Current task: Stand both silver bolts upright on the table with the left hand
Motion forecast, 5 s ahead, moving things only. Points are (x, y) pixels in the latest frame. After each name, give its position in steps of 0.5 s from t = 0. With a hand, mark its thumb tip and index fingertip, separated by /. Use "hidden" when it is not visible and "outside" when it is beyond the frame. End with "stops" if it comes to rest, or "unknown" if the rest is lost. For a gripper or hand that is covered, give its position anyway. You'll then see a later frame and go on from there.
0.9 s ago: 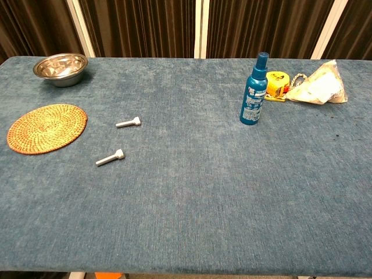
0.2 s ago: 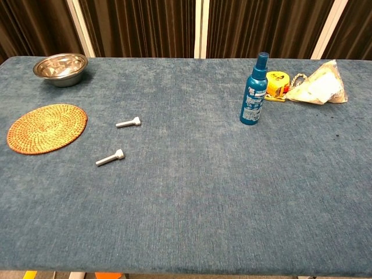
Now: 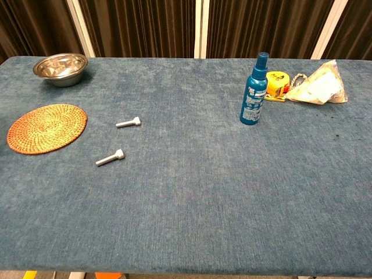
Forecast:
silver bolt: (129, 123) (129, 123) (129, 123) (129, 123) (130, 122) (133, 117) (135, 110) stops
white robot hand with black fingers: outside (53, 91)/(70, 55) (109, 121)/(114, 103) (117, 128)/(119, 115) (121, 128)/(122, 119) (123, 119)/(123, 113) (129, 108)/(130, 102) (133, 104)/(134, 99) (134, 104)/(138, 96) (129, 101)/(137, 86) (110, 116)/(120, 94)

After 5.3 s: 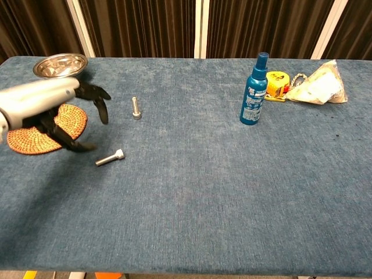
silver bolt: (111, 158) (111, 158) (111, 155) (111, 152) (113, 147) (115, 140) (120, 136) (121, 135) (117, 137) stops
white robot hand with black fingers: (95, 147)/(105, 123) (105, 169)/(111, 148) (104, 162)/(107, 150) (103, 159)/(105, 150) (104, 150)/(105, 144) (106, 139)/(107, 133) (112, 133)/(114, 127) (114, 131)/(117, 125) (112, 133)/(114, 127) (113, 133)/(117, 128) (103, 121)/(117, 98)

